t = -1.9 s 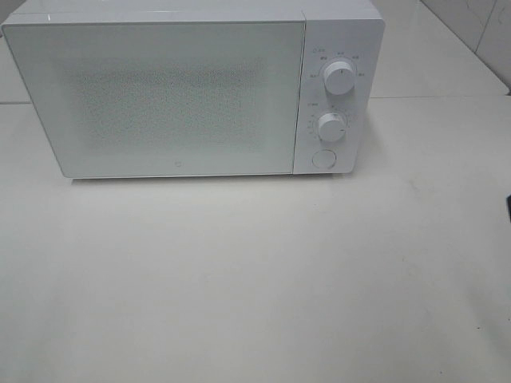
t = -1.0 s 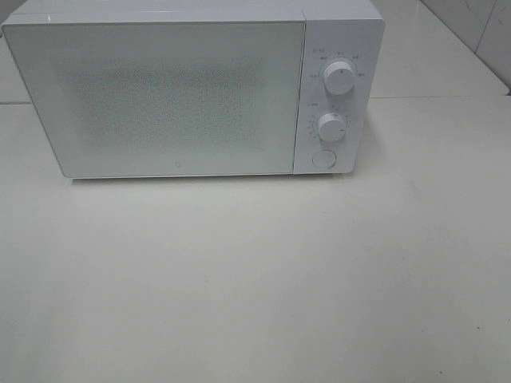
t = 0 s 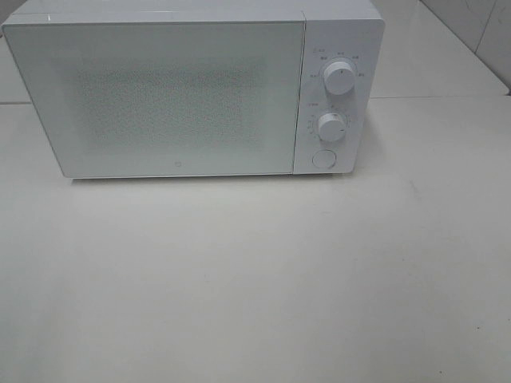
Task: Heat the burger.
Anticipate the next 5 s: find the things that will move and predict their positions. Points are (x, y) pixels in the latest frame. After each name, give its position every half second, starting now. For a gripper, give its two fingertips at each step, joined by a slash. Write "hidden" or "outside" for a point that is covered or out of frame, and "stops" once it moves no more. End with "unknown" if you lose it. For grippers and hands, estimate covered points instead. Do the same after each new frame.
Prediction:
black robot gripper: outside outside outside (461, 112)/(468, 104) (450, 140)/(457, 132) (405, 168)/(411, 159) (354, 168)/(360, 160) (340, 155)/(346, 149) (332, 150)/(337, 145) (335, 168)/(336, 161) (329, 180)/(330, 172)

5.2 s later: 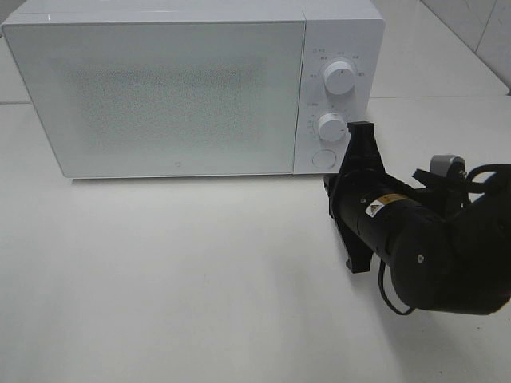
white microwave door: (166, 101) (166, 101) (166, 101) (166, 101) (166, 101) (158, 116) (121, 157) (68, 197) (46, 209) stops
black robot gripper: (327, 184)/(327, 176) (324, 175)/(325, 169) (322, 167)/(322, 161) (320, 162)/(321, 156) (320, 160)/(320, 155) (319, 159)/(319, 153) (319, 159)/(319, 153) (318, 158)/(319, 153) (316, 161)/(317, 156) (299, 174)/(301, 169) (305, 205)/(310, 202)

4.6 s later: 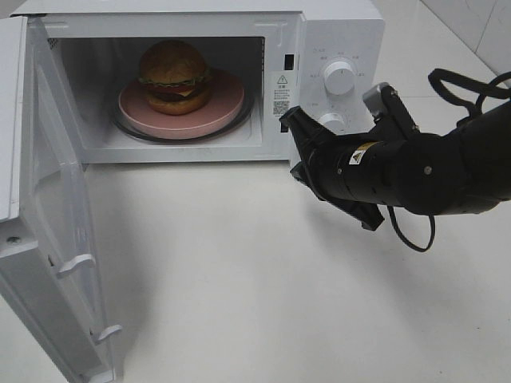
black robot gripper: (292, 175)/(295, 169) (308, 212)/(314, 210) (325, 218)/(331, 215) (342, 203)/(347, 197) (307, 180)/(307, 169) (271, 165)/(266, 139) (241, 155)/(234, 120) (220, 151)/(214, 116) (204, 150)/(200, 116) (197, 147)/(195, 118) (198, 141)/(196, 122)

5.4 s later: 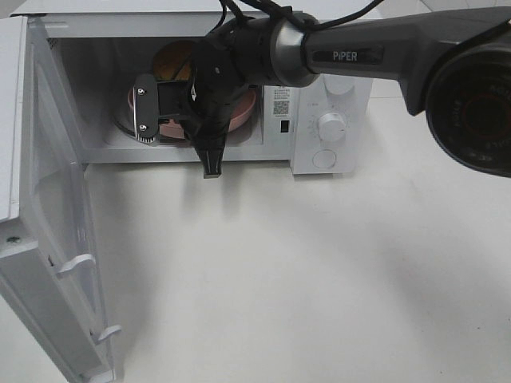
pink plate: (192, 103) (184, 109) (191, 113) (191, 118) (191, 124) (236, 149) (277, 170) (333, 184) (441, 170) (493, 145) hidden
burger: (186, 77) (176, 84) (181, 89) (181, 89) (181, 89) (222, 115) (263, 130) (319, 139) (435, 125) hidden hidden
black robot gripper: (198, 137)/(197, 125) (192, 143)/(191, 132) (203, 148)/(202, 136) (215, 156)/(214, 144) (228, 164)/(227, 152) (281, 190)/(281, 178) (342, 209)/(342, 197) (409, 224)/(409, 211) outside outside outside

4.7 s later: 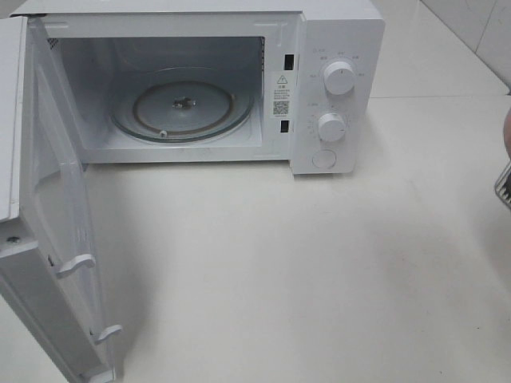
pink plate: (508, 134) hidden hidden hidden hidden hidden hidden hidden hidden hidden (508, 326)
black robot gripper: outside outside outside outside outside outside outside (499, 314)/(508, 303) (495, 318)/(506, 306) (494, 322)/(506, 309) (478, 328)/(505, 306)

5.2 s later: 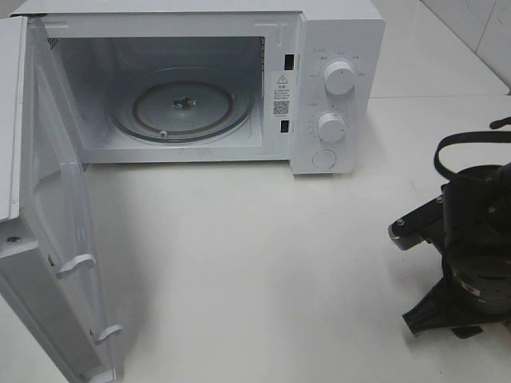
pink plate: (508, 326) (502, 304) (499, 290) (499, 281) (498, 275) stops
black robot gripper: (467, 331)/(505, 303) (463, 317)/(452, 269) outside outside outside outside outside outside outside outside outside

